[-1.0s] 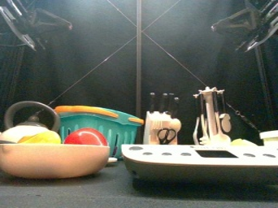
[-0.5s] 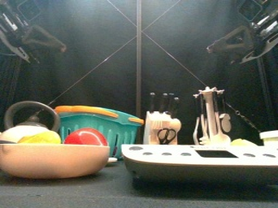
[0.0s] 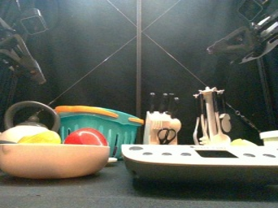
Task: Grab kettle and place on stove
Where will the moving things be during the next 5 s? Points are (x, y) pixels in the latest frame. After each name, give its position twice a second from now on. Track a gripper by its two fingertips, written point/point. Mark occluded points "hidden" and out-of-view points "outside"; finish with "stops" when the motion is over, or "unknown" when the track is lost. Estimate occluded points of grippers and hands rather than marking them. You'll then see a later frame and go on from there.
cream toy kettle with dark handle: (28, 138) (28, 138) (26, 138) (25, 137) (28, 132) (43, 115) (63, 94) (91, 88) (123, 91) (156, 92) (174, 106)
left gripper: (44, 82)/(42, 83) (31, 90)/(42, 103) (28, 100)/(35, 103) (27, 105)/(31, 103) (32, 99)/(35, 98) (46, 82)/(49, 82) (65, 61)/(67, 61) (93, 52)/(93, 53) (125, 51)/(124, 53) (159, 50)/(156, 53) (176, 58)/(174, 61)
right gripper: (207, 50)/(209, 53) (209, 54)/(211, 57) (208, 57)/(210, 60) (208, 58)/(210, 61) (208, 58)/(210, 61) (208, 58)/(210, 61) (208, 58)/(211, 61) (209, 60)/(211, 63) (211, 62)/(213, 65) (212, 65)/(214, 68) (214, 68)/(216, 71)

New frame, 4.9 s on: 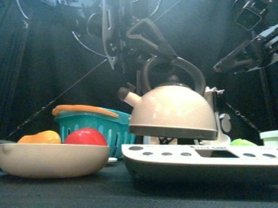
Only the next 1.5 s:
cream toy kettle with dark handle: (173, 105) (178, 109) (181, 111) (184, 112)
left gripper: (175, 57)/(172, 60) (181, 59)/(178, 63) (182, 62)/(178, 66) (183, 64)/(178, 70)

